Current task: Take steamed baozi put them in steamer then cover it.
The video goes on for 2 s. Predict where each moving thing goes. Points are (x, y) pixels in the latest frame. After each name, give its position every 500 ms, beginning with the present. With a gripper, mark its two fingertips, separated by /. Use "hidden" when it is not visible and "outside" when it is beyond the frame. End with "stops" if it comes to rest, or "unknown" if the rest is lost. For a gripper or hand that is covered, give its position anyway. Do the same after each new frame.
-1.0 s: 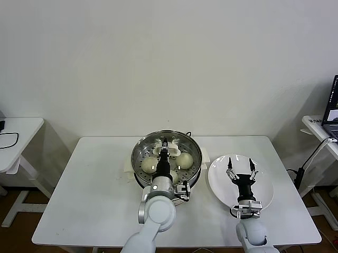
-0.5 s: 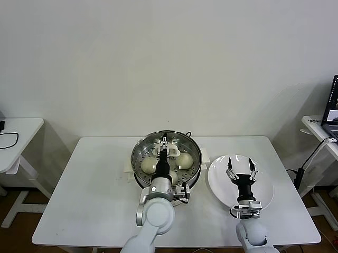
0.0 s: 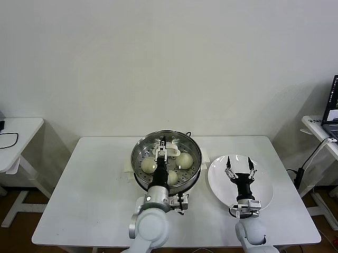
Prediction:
robot's left gripper: (165, 137)/(166, 152) (144, 138)/(153, 155) (108, 137)/(129, 148) (98, 146)/(120, 152) (96, 150)/(117, 155)
robot's right gripper: (251, 159)/(231, 158) (249, 161)/(229, 160) (245, 164)/(225, 164) (247, 167)/(227, 167) (246, 170)/(226, 170)

